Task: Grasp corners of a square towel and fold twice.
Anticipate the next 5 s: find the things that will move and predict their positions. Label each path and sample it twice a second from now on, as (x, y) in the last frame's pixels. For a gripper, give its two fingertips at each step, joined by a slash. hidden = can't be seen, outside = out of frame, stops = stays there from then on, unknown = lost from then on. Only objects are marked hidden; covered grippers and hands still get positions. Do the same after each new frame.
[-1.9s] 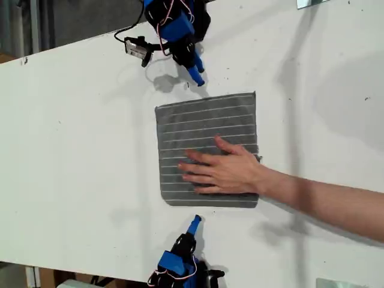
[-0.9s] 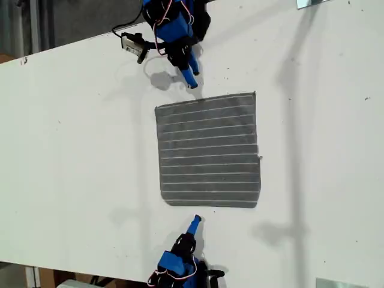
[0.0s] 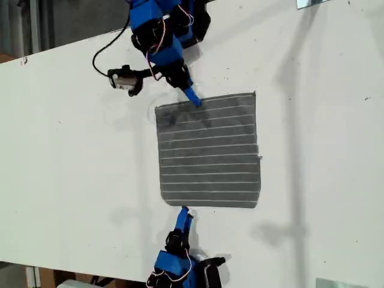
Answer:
gray striped towel: (209, 152) (209, 152) (209, 152) (210, 152) (211, 152) (212, 152) (212, 152) (213, 153) (209, 156) (203, 158) (194, 160)
robot's left gripper: (190, 214)/(188, 209) (203, 224)/(203, 213) (213, 221)/(215, 210) (221, 220)/(223, 208) (239, 204)/(244, 192) (250, 208)/(256, 195) (253, 204)/(260, 192) (257, 200)/(257, 200) (253, 202)/(253, 202) (237, 205)/(237, 205) (193, 205)/(194, 205)
robot's right gripper: (190, 85)/(196, 103) (217, 94)/(230, 114) (235, 91)/(248, 110) (245, 100)/(246, 101) (246, 101)/(246, 101) (247, 100)/(247, 100) (249, 105)/(250, 106) (248, 105)/(248, 106) (235, 102)/(236, 103) (220, 106)/(220, 106) (185, 111)/(185, 112)

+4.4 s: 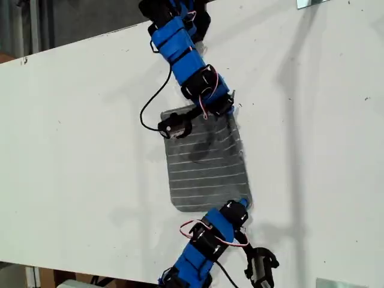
gray striped towel: (205, 158) (196, 159) (188, 161) (188, 161) (188, 160) (188, 159) (188, 159) (188, 158) (182, 142) (174, 117) (168, 128)
robot's left gripper: (244, 203)/(244, 203) (199, 204)/(199, 203) (182, 208)/(182, 207) (182, 208)/(182, 208) (192, 210)/(192, 210) (200, 209)/(200, 207) (197, 218)/(199, 202) (196, 220)/(196, 206) (199, 220)/(199, 206) (200, 220)/(200, 206) (202, 219)/(202, 205)
robot's right gripper: (224, 103)/(224, 104) (190, 109)/(191, 109) (174, 116)/(174, 117) (178, 114)/(179, 114) (186, 111)/(186, 111) (192, 109)/(195, 113) (183, 99)/(193, 116) (178, 101)/(189, 118) (175, 85)/(176, 86) (170, 71)/(170, 71) (158, 110)/(158, 111)

